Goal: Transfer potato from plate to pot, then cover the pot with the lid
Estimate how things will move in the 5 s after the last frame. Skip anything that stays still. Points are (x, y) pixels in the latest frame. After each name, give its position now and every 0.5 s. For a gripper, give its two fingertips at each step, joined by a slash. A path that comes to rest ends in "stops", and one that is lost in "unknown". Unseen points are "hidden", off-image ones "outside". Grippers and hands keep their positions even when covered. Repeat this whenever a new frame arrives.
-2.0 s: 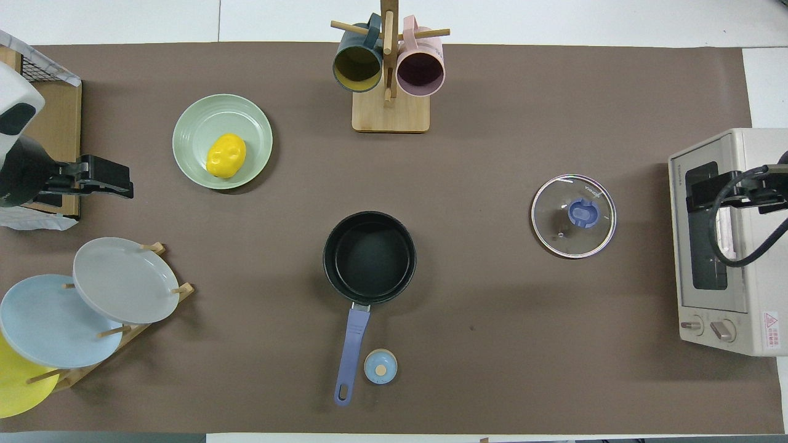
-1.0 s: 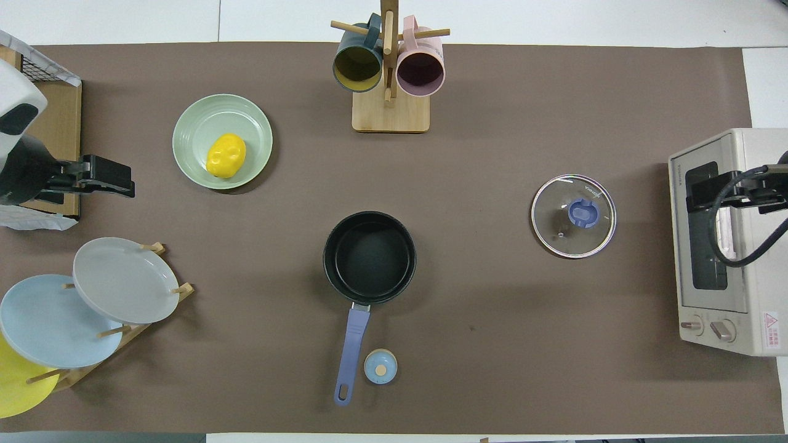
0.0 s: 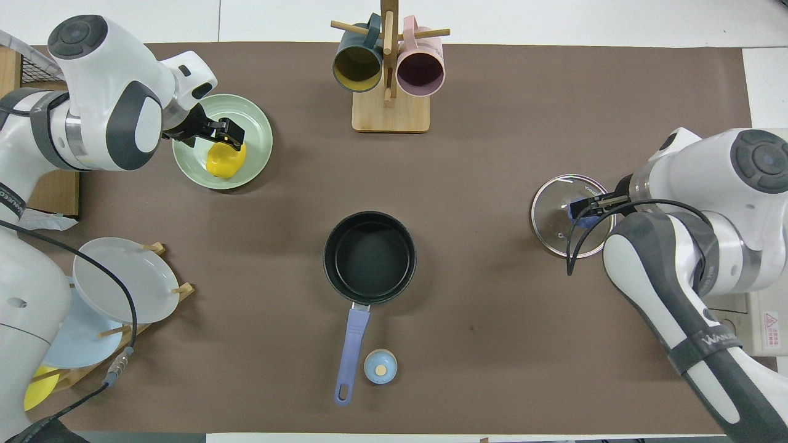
yellow potato: (225, 156) (226, 157) (227, 158) (221, 145) (299, 199) (365, 257) (370, 272) (371, 274) (371, 274) (371, 274) hidden
glass lid with blue knob: (573, 217) (573, 217) (571, 216) (570, 216) (570, 217) (570, 217) (569, 217) (541, 219) (487, 223) (433, 228) hidden
robot's left gripper: (236, 144)/(193, 141) (248, 153)/(207, 149) (243, 152)/(214, 149) (232, 124)/(198, 127) (359, 212)/(323, 216) (382, 246)/(351, 249) (387, 262)/(356, 264) (387, 268)/(357, 270) (375, 246)/(327, 249) (194, 182)/(135, 186) (111, 192)/(50, 194)
robot's right gripper: (624, 203)/(578, 211) (607, 206)/(563, 215) (593, 207)/(550, 217) (595, 206)/(552, 216) (600, 209)/(558, 221) (600, 210)/(560, 221) (591, 212)/(563, 220) (567, 202)/(537, 212) (558, 198)/(526, 208) (503, 205)/(468, 213) (384, 252)/(347, 258)

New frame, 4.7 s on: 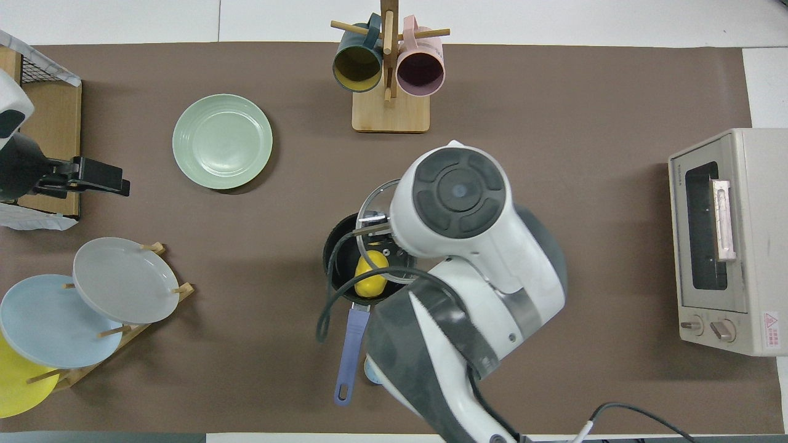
glass lid with blue knob: (408, 230) hidden hidden hidden (369, 256) stops
robot's left gripper: (128, 185)/(69, 188) (95, 194)/(29, 195) (91, 195)/(24, 196) stops
robot's right gripper: (438, 226)/(401, 231) (369, 264)/(335, 270) (375, 259)/(342, 264) (387, 248)/(353, 252) (382, 254)/(348, 257) (382, 255)/(348, 258) (386, 258)/(353, 261) (387, 258)/(353, 261) (398, 254)/(349, 257) (445, 220)/(390, 221) (602, 203)/(539, 205)

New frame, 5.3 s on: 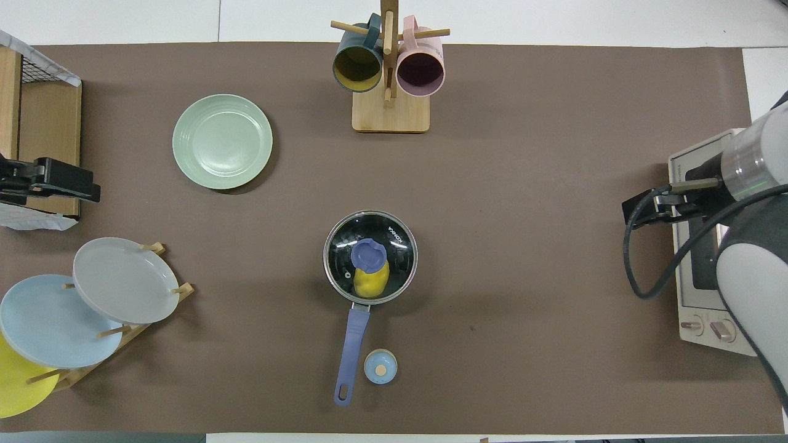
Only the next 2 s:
robot's right gripper: (700, 216)/(630, 221) (728, 222)/(658, 225) (734, 223)/(664, 224) (746, 214)/(676, 216) (749, 214)/(679, 215)

